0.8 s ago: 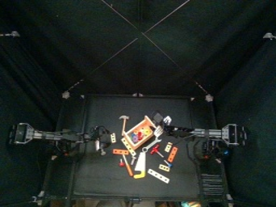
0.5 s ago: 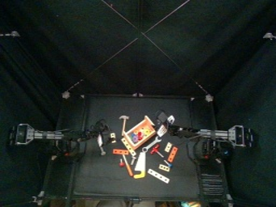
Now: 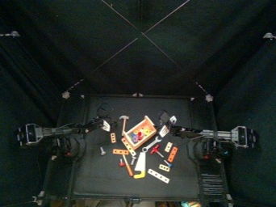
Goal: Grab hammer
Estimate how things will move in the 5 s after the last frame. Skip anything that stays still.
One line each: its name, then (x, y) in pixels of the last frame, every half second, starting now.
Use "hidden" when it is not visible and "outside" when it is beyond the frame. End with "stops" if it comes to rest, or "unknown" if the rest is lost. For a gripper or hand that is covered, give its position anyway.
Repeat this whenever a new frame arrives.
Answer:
robot's left gripper: (115, 121) (119, 119) (121, 118) (120, 114) (121, 111) (122, 107) (120, 105) (118, 114) (121, 123) (125, 125) (126, 126)

